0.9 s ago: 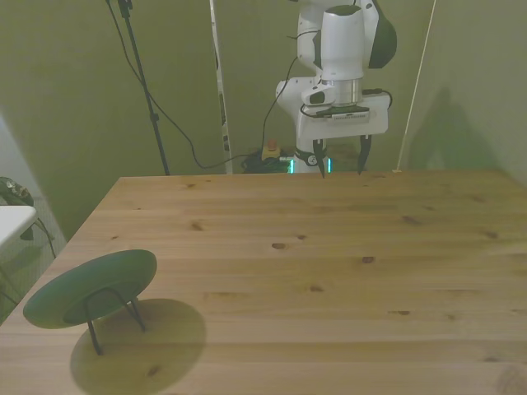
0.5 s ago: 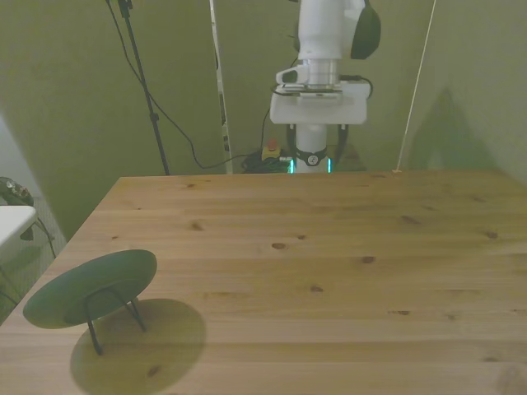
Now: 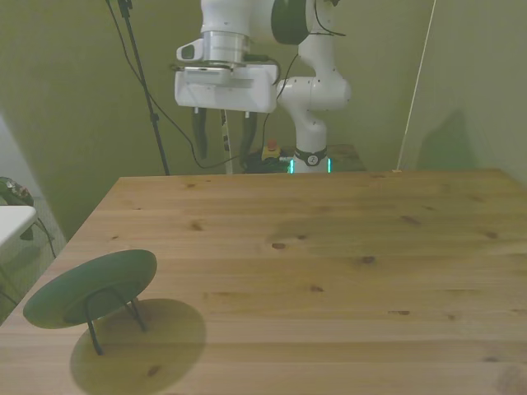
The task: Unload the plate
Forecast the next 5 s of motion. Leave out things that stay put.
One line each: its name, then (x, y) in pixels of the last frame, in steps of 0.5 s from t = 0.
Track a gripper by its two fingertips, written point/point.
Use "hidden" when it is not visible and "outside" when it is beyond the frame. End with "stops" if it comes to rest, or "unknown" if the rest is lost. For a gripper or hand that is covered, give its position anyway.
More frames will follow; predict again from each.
green plate: (90, 289) (90, 289) (90, 289) (90, 289) (90, 289) (90, 289) (90, 289) (90, 289) (93, 289) (90, 288) (77, 268)
gripper: (204, 157)/(239, 162) (196, 159)/(234, 162) (139, 183)/(173, 189) (123, 224)/(157, 235) (104, 236)/(146, 242) (112, 253)/(156, 256) (113, 261)/(155, 264) (115, 272)/(150, 275) (121, 265)/(145, 266) (134, 261)/(137, 261) (129, 246)/(129, 246)

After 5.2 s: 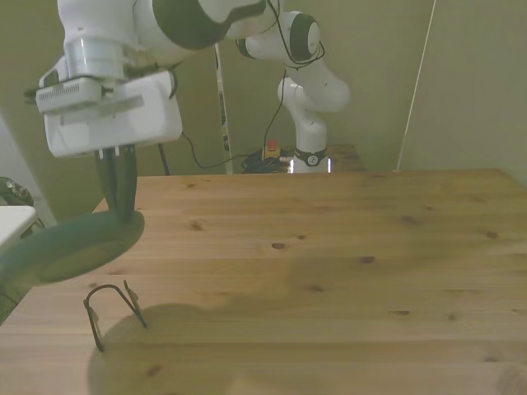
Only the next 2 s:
green plate: (68, 249) (192, 190) (240, 249) (235, 256) (232, 261)
gripper: (125, 211)/(125, 211) (237, 150)/(237, 150) (282, 225)/(282, 225) (279, 252)/(279, 252) (279, 256)/(279, 256)

